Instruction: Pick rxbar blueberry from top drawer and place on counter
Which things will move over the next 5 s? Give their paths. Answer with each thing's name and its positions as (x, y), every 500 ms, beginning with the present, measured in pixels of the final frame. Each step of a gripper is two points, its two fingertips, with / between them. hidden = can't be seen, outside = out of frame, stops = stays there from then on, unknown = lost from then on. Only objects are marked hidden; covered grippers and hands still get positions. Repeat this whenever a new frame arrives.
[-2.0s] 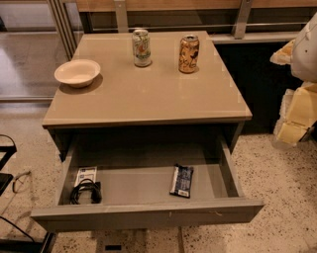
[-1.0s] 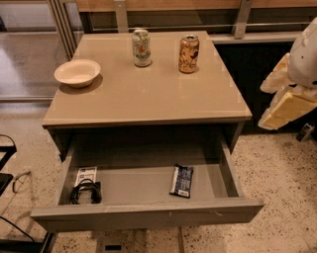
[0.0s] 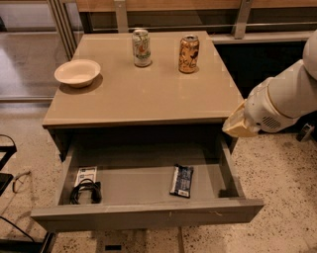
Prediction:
robot gripper with yellow fingers: (223, 130)/(224, 125) (222, 133)/(223, 127) (216, 144)/(217, 138) (205, 153)/(207, 148) (193, 161)/(194, 156) (187, 170)/(189, 157) (186, 188)/(190, 145) (184, 186)/(189, 149) (184, 187)/(189, 150) (184, 191)/(189, 149) (184, 195)/(190, 149)

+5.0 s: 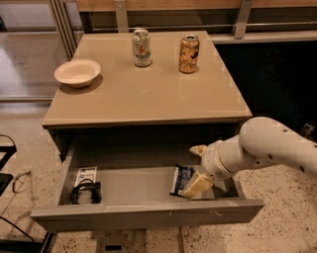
blue rxbar blueberry snack bar: (182, 181) (182, 181) (182, 181) (182, 181) (182, 181) (182, 180) (182, 180) (183, 179) (185, 178) (187, 178) (188, 168)
robot gripper with yellow fingers: (184, 195)/(190, 149) (182, 197)/(187, 154) (180, 198)/(184, 158) (178, 199)/(181, 161) (177, 198)/(180, 161) (176, 198)/(181, 160) (176, 197)/(182, 162) (177, 190)/(181, 164) (179, 189)/(182, 164) (180, 188)/(184, 164) (180, 178)/(184, 155)

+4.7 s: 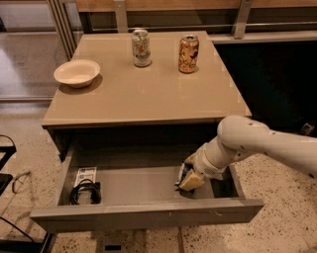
blue rxbar blueberry snack bar: (187, 177) (188, 163) (188, 148) (187, 133) (181, 117) (175, 101) (170, 93) (167, 91) (170, 94) stops
robot gripper with yellow fingers: (181, 187)/(184, 165) (180, 173)/(184, 150) (180, 159)/(184, 135) (178, 144)/(183, 120) (173, 128)/(178, 104) (168, 113)/(173, 88) (163, 103)/(168, 81) (161, 100)/(166, 79) (163, 102)/(168, 83) stops

